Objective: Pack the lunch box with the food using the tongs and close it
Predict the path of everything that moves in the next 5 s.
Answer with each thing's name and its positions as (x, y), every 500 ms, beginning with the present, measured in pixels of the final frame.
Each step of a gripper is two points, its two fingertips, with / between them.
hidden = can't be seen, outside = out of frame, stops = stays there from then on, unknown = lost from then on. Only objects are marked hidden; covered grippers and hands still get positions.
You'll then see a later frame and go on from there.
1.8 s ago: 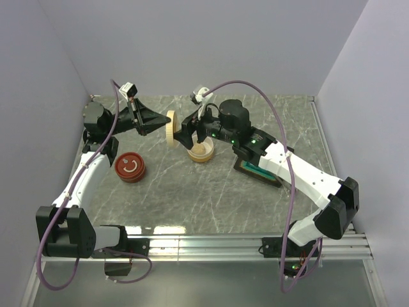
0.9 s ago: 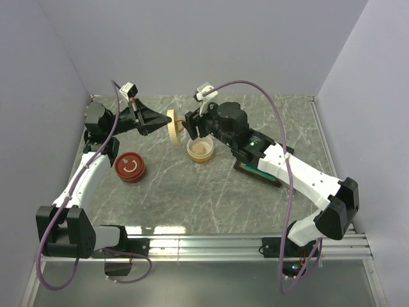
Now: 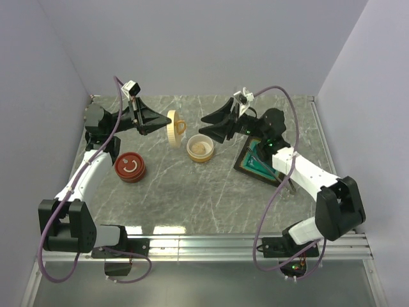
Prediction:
cream lid with orange handle: (174, 129) (175, 129) (176, 129) (176, 129) (176, 130) (179, 130) (188, 122) (205, 134) (203, 140) (200, 146) (200, 147)
robot's left gripper: (171, 120)/(171, 120) (172, 121)/(172, 121) (172, 122)/(172, 122) (172, 122)/(172, 122) (172, 122)/(172, 122) (171, 127)/(168, 116) (143, 110)/(153, 106) (121, 117)/(141, 117) (124, 126)/(144, 126) stops
robot's right gripper: (199, 130)/(201, 119) (190, 133)/(191, 124) (184, 134)/(185, 127) (181, 136)/(181, 131) (181, 131)/(181, 130) (185, 130)/(185, 130) (195, 116)/(195, 116) (209, 133)/(209, 133) (206, 138)/(206, 138) (203, 144)/(203, 144) (202, 144)/(202, 144)

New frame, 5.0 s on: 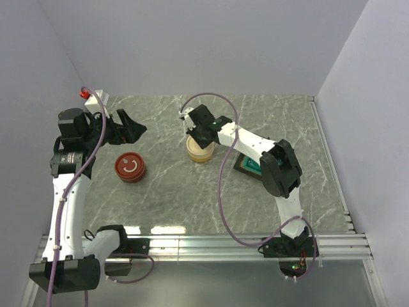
cream lid with orange handle: (200, 147) (199, 146) (193, 151) (176, 167) (167, 169) stops
round cream lunch box: (201, 148) (199, 148) (194, 153) (176, 169) (169, 172) stops
robot's left gripper: (126, 127)/(145, 127) (127, 127)/(146, 127) (127, 127)/(146, 127) (122, 127)/(141, 125) (119, 128)/(136, 123) (121, 128)/(137, 123) (121, 128)/(137, 123) (121, 128)/(137, 123) (119, 126)/(136, 121) stops
robot's right gripper: (202, 144)/(202, 144) (201, 144)/(201, 144) (195, 149)/(195, 149) (177, 164)/(177, 164) (167, 167)/(167, 167) (166, 169)/(167, 168) (164, 174)/(168, 169) (158, 174)/(168, 161) (165, 161)/(166, 159) (165, 168)/(166, 166) (164, 170)/(165, 168)

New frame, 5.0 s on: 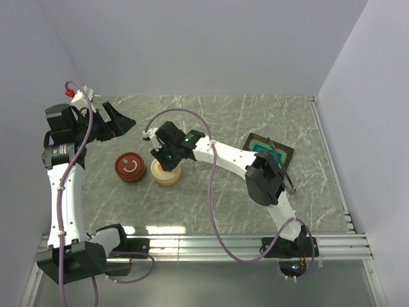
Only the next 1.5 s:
robot's right gripper: (164, 170)/(165, 168) (164, 172)/(166, 170) (170, 143)/(180, 132) (239, 128)/(256, 121)

